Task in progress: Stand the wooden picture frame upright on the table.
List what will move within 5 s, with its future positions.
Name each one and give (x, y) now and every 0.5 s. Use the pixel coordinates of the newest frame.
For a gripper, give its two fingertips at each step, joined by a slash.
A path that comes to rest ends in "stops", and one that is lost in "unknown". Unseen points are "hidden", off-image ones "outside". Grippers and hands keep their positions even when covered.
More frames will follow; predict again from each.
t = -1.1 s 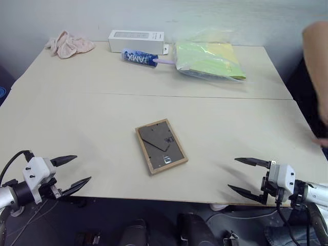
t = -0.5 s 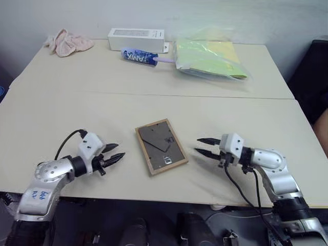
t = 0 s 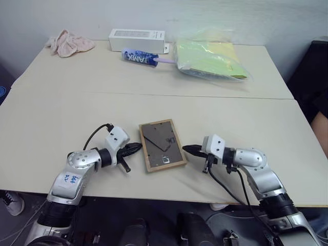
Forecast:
wooden picture frame: (162, 145) (162, 147) (163, 147) (164, 146) (163, 144) (165, 140) (167, 134) (166, 133) (164, 135) (164, 137) (169, 131)
left gripper: (141, 144)/(142, 146) (133, 149)/(136, 152) (129, 158)/(133, 161) (146, 161)/(149, 160) (153, 160)/(157, 158) (157, 158)/(161, 156) (156, 156)/(161, 154) (155, 155)/(160, 154) (152, 155)/(158, 150) (151, 153)/(156, 145) (143, 146)/(150, 139)
right gripper: (182, 147)/(182, 148) (185, 153)/(185, 154) (188, 157)/(188, 158) (184, 159)/(183, 161) (182, 160)/(181, 161) (181, 153)/(180, 158) (173, 125)/(168, 147) (180, 134)/(173, 160) (182, 134)/(177, 150) (184, 136)/(177, 136) (188, 133)/(180, 123)

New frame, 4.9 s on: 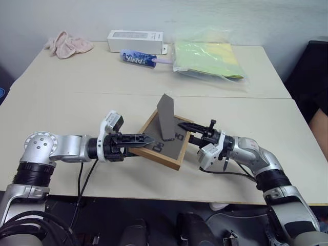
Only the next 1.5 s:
wooden picture frame: (163, 138) (193, 101) (194, 106) (197, 107)
left gripper: (149, 152)/(155, 140) (117, 121)/(129, 133) (122, 126)/(133, 144) (120, 126)/(131, 144)
right gripper: (186, 137)/(178, 124) (198, 118)/(190, 120) (193, 125)/(186, 126) (201, 129)/(188, 137)

